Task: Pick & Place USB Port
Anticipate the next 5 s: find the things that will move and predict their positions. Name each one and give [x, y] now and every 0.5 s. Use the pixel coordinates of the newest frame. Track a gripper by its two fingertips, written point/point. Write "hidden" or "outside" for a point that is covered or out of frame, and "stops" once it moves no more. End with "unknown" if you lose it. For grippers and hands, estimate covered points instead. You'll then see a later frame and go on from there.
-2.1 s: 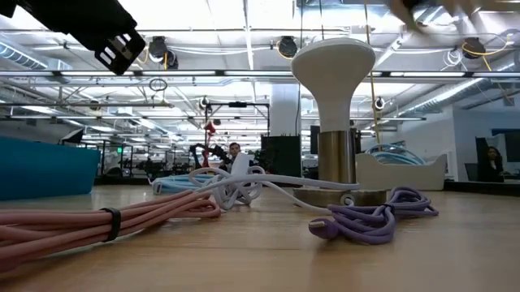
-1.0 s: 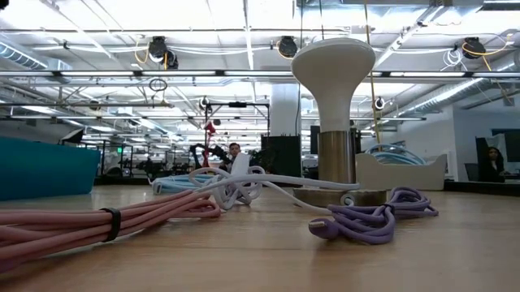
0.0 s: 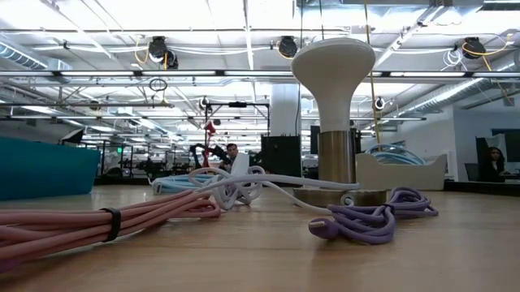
white bundled cable: hidden hidden hidden hidden [143, 86] [99, 88] [52, 83] [31, 111] [24, 115] [18, 118] hidden
robot's left gripper: outside outside outside outside [137, 100]/[138, 100] [93, 94]/[93, 94] [37, 82]/[37, 82] [1, 121]/[1, 121] outside outside outside

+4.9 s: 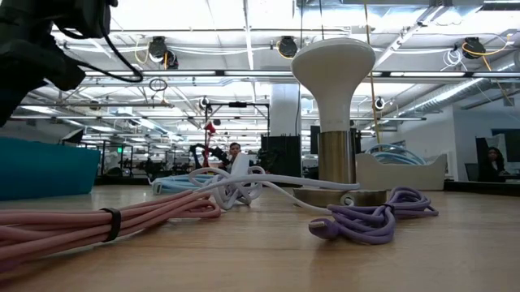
pink bundled cable: [99, 226] [99, 226] [99, 226] [99, 226] [99, 226] [98, 227] [95, 227] [84, 205] [64, 147] [47, 101] hidden
robot's left gripper: outside [74, 118]/[83, 110] [124, 133]/[130, 109] [92, 128]/[92, 93] [65, 188]/[62, 164] [128, 190]/[135, 181] [106, 234]/[107, 233] [107, 251]/[107, 252] [73, 111]/[74, 111] [32, 108]/[32, 108] [6, 142]/[6, 142]

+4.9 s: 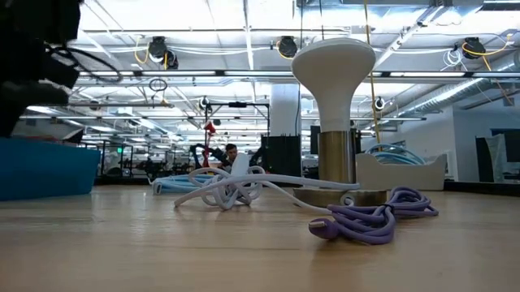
purple bundled cable: [375, 216] [375, 216] [375, 216] [375, 216] [375, 216] [374, 217] [398, 176] [435, 115] hidden hidden hidden
robot's left gripper: [2, 142]/[2, 142] [2, 140]/[13, 146] [71, 100]/[83, 100] outside [156, 29]/outside [156, 29]/outside [156, 29]/outside outside outside outside outside
robot's right gripper: outside outside outside outside [442, 100]/[415, 104] [419, 220]/[374, 209] [445, 265]/[440, 264] outside outside outside outside

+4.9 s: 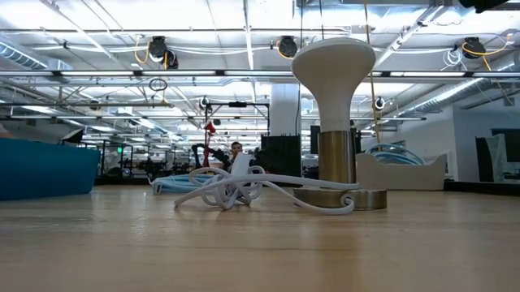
purple bundled cable: hidden hidden hidden hidden [101, 62] [159, 71] [51, 99] [29, 132] [28, 132] [28, 132] hidden
robot's left gripper: outside outside outside outside [102, 72]/[102, 72] [160, 78]/[160, 78] [49, 107]/[50, 107] [9, 133]/[10, 133] outside outside [27, 128]/[41, 128]

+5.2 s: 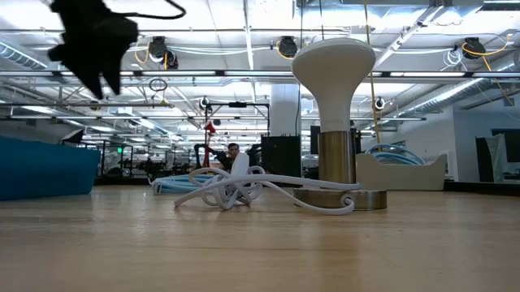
light blue coiled cable: [188, 184] [188, 184] [187, 185] [186, 99] [153, 85] [134, 71] [149, 32] [179, 7] [207, 6] [213, 8] [216, 11]
robot's left gripper: [99, 102]/[114, 99] [174, 158]/[191, 154] [161, 201]/[173, 203] [171, 121]/[173, 121] [153, 62]/[153, 61] [174, 50]/[172, 53] outside outside outside outside outside
robot's right gripper: outside outside outside outside outside outside/[267, 16] outside outside outside outside outside

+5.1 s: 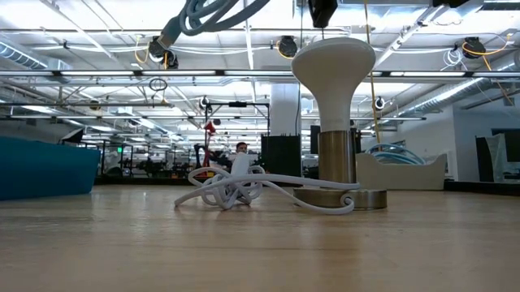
light blue coiled cable: [216, 11] [188, 1] hidden hidden hidden hidden hidden [213, 0] [236, 1] [243, 4] [249, 7]
robot's left gripper: outside outside outside outside outside outside [213, 20]/[212, 14] outside [219, 3]/outside outside outside

